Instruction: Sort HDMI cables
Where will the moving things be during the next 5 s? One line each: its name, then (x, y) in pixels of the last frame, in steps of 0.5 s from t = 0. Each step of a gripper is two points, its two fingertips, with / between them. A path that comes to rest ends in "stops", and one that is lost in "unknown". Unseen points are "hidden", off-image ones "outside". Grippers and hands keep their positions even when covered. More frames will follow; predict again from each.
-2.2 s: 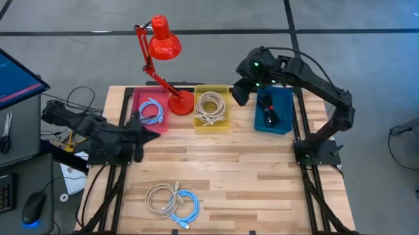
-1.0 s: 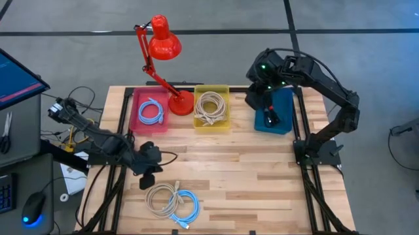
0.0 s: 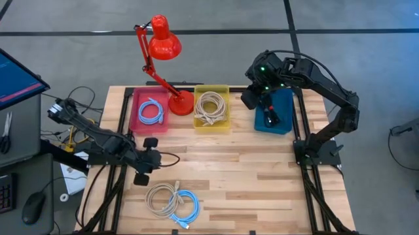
coiled beige cable: (163, 199) (163, 199) (164, 200) (167, 199) (174, 182) (188, 140) (205, 113) (213, 104) stops
robot's left gripper: (160, 164)/(159, 168) (163, 177)/(161, 182) (168, 185)/(166, 193) (171, 183)/(170, 189) (171, 184)/(171, 185) (182, 134)/(182, 135) (198, 102)/(199, 103) (204, 97)/(205, 98) (204, 96)/(206, 98) (204, 89)/(209, 94) (190, 110)/(191, 110)
robot's right gripper: (243, 94)/(246, 91) (243, 94)/(245, 91) (243, 94)/(245, 91) (243, 95)/(245, 91) (247, 94)/(249, 90) (261, 83)/(263, 79) (283, 70)/(285, 68) (290, 69)/(292, 67) stops

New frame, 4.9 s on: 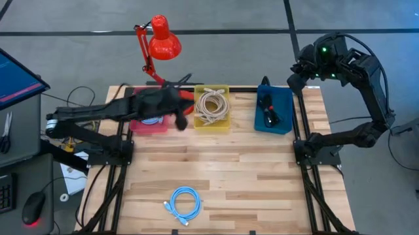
coiled light blue cable: (183, 205) (183, 205) (183, 205) (183, 205) (183, 205) (185, 200) (190, 188) (184, 158) (159, 112) (147, 95) (154, 104)
robot's left gripper: (194, 101)/(195, 102) (180, 142)/(180, 142) (179, 172)/(179, 172) (177, 184)/(179, 188) (177, 184)/(181, 192) (178, 185)/(181, 190) (182, 186)/(182, 186) (172, 146)/(173, 146) (143, 103)/(143, 103) (130, 91)/(131, 91) (140, 97)/(141, 97)

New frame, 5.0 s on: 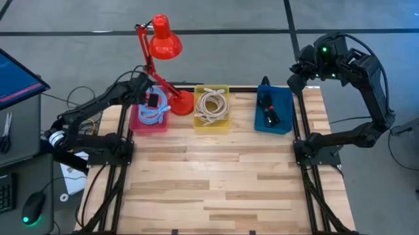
robot's left gripper: (140, 97)/(141, 97) (141, 102)/(143, 102) (140, 102)/(144, 103) (152, 106)/(152, 106) (155, 104)/(155, 104) (157, 103)/(157, 103) (149, 104)/(149, 104) (137, 113)/(137, 113) (123, 109)/(123, 109) (110, 107)/(110, 107) (110, 105)/(110, 105)
robot's right gripper: (290, 69)/(292, 67) (290, 69)/(292, 67) (290, 69)/(292, 67) (290, 69)/(292, 67) (288, 80)/(288, 79) (299, 92)/(299, 92) (324, 93)/(324, 93) (310, 107)/(310, 107) (322, 108)/(322, 108) (323, 109)/(323, 109) (320, 111)/(320, 111)

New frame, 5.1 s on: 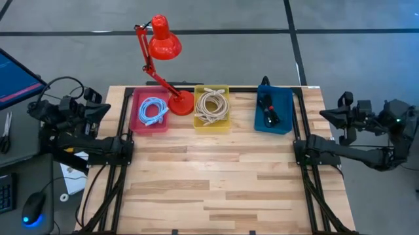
robot's left gripper: (111, 105)/(111, 105) (111, 104)/(111, 104) (111, 103)/(111, 103) (111, 103)/(111, 103) (119, 106)/(119, 106) (135, 113)/(135, 113) (146, 120)/(146, 120) (153, 124)/(153, 124) (156, 127)/(156, 127) (161, 132)/(161, 132) (162, 134)/(162, 134)
robot's right gripper: (319, 112)/(319, 112) (323, 115)/(323, 115) (322, 115)/(322, 115) (321, 114)/(321, 114) (304, 115)/(304, 115) (288, 119)/(288, 119) (273, 125)/(273, 125) (268, 128)/(268, 128) (264, 131)/(264, 131) stops

